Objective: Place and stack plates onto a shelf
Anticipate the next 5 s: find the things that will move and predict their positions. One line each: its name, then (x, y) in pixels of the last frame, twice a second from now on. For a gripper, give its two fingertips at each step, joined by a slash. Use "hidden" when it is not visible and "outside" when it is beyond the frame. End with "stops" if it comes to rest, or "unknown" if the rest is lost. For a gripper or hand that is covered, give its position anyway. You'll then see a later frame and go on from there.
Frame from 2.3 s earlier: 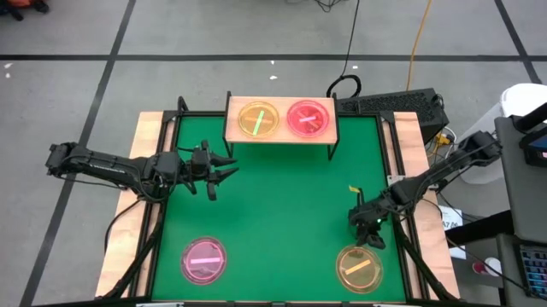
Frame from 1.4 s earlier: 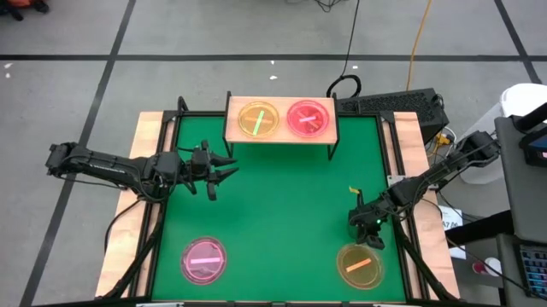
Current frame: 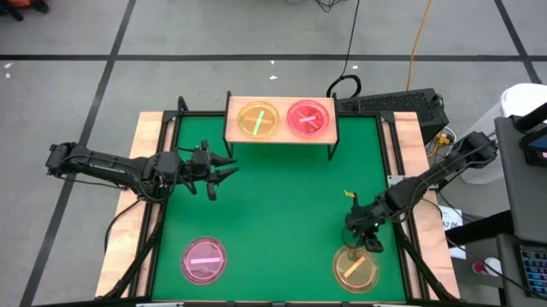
translucent orange plate: (356, 269) (350, 265) (331, 237) (290, 172) (264, 113) (258, 115) (259, 119) stops
robot's right gripper: (355, 248)/(353, 240) (354, 247)/(353, 245) (329, 232)/(329, 232) (296, 153)/(296, 153) (273, 91)/(273, 91) (269, 93)/(269, 93) (268, 95)/(269, 92) (287, 109)/(287, 104) (340, 141)/(340, 136) (368, 153)/(368, 147) (355, 146)/(357, 141)

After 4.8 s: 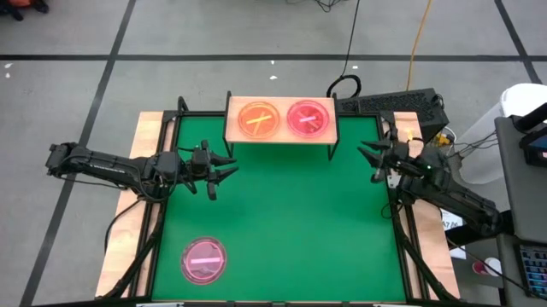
translucent pink plate: (203, 260) (203, 260) (203, 260) (203, 260) (203, 260) (203, 260) (202, 254) (206, 246) (211, 237) (236, 211) (258, 187)
robot's left gripper: (238, 161)/(239, 169) (238, 161)/(239, 169) (238, 161)/(239, 168) (236, 180)/(238, 187) (218, 222)/(220, 230) (208, 239)/(210, 246) (199, 233)/(201, 240) (202, 237)/(202, 237) (202, 218)/(202, 218) (219, 199)/(219, 199) (239, 174)/(239, 174)
robot's right gripper: (360, 146)/(362, 141) (350, 149)/(352, 144) stops

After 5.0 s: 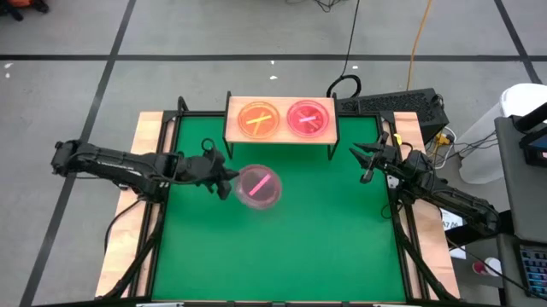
translucent pink plate: (258, 187) (265, 158) (261, 119) (261, 108) (259, 108) (259, 110) (259, 110) (260, 112) (260, 115) stops
robot's left gripper: (239, 174)/(239, 174) (244, 145)/(244, 145) (241, 107)/(241, 107) (240, 101)/(240, 101) (238, 101)/(238, 101) (238, 104)/(238, 104) (238, 104)/(238, 104) (239, 108)/(239, 108) stops

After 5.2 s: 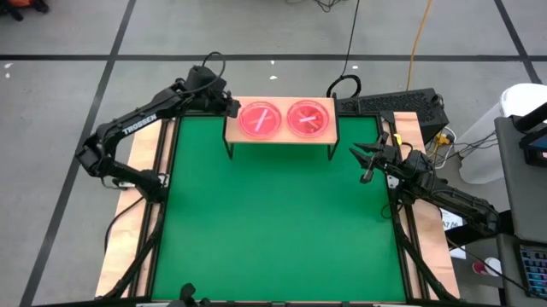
robot's left gripper: (238, 105)/(241, 106) (227, 103)/(229, 105) (218, 128)/(218, 128) (211, 147)/(211, 147) (212, 155)/(212, 155) (213, 156)/(213, 156) (215, 161)/(215, 161) (219, 172)/(219, 172) stops

